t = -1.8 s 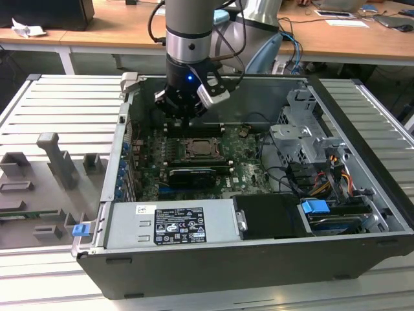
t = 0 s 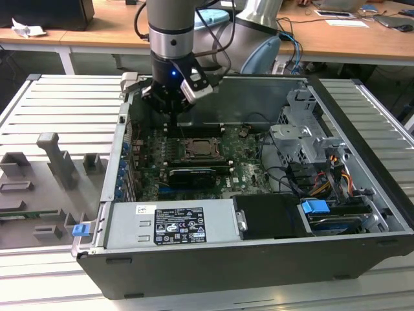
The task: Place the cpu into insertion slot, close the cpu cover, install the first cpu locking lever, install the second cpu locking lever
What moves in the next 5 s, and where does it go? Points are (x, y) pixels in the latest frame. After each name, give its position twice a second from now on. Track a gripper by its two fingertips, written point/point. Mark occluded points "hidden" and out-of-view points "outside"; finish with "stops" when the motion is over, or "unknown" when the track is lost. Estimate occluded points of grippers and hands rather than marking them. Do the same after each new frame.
metal cpu locking lever: (182, 131) (183, 131) (183, 131) (183, 131) (184, 130) (188, 131) (192, 132) (196, 132) stops
gripper: (173, 127)/(173, 127) (173, 125)/(173, 125) (175, 124)/(175, 124) (177, 125)/(177, 125) (178, 125)/(178, 125) (180, 125)/(180, 125) (183, 125)/(183, 125) (185, 126)/(185, 126) (189, 126)/(188, 126) (190, 125)/(190, 125) (195, 130)/(195, 130)

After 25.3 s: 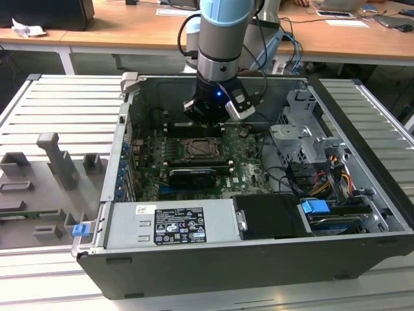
gripper: (209, 135)/(209, 135) (209, 135)/(209, 136) (209, 137)/(209, 137) (210, 138)/(209, 138) (210, 135)/(210, 135) (210, 135)/(210, 135) (211, 138)/(210, 138) (211, 139)/(211, 139) (211, 137)/(211, 137) (211, 141)/(211, 141) (212, 146)/(211, 146)

